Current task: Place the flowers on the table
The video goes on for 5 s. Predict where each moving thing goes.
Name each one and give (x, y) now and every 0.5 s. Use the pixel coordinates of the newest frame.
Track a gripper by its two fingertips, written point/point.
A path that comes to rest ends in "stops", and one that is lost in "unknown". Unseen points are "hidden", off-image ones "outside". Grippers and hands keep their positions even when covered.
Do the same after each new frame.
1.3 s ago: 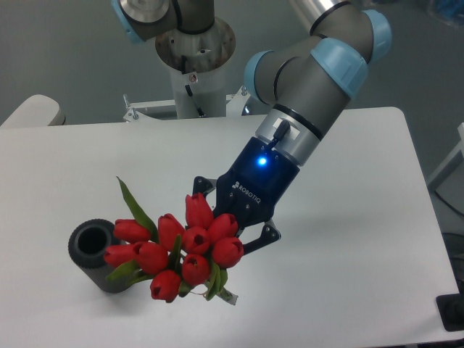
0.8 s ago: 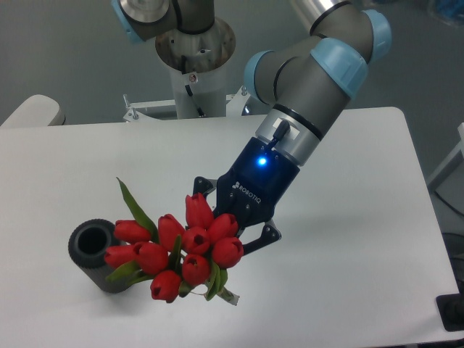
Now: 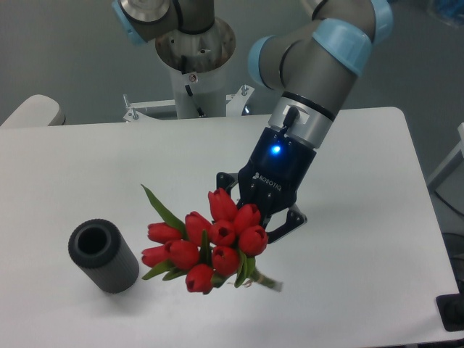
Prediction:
red tulip bouquet: (211, 245) (228, 238) (240, 224) (251, 209) (243, 200) (231, 196) (227, 203) (228, 210) stops
gripper: (237, 262)/(220, 251) (253, 247)/(239, 239) (260, 230)/(251, 222) (267, 212)/(260, 203) (250, 201)/(244, 191) (235, 198)/(230, 188) (229, 200)/(224, 189) (243, 214)/(229, 186) (250, 236)/(227, 210) (244, 266)/(211, 242) (218, 284)/(180, 258)

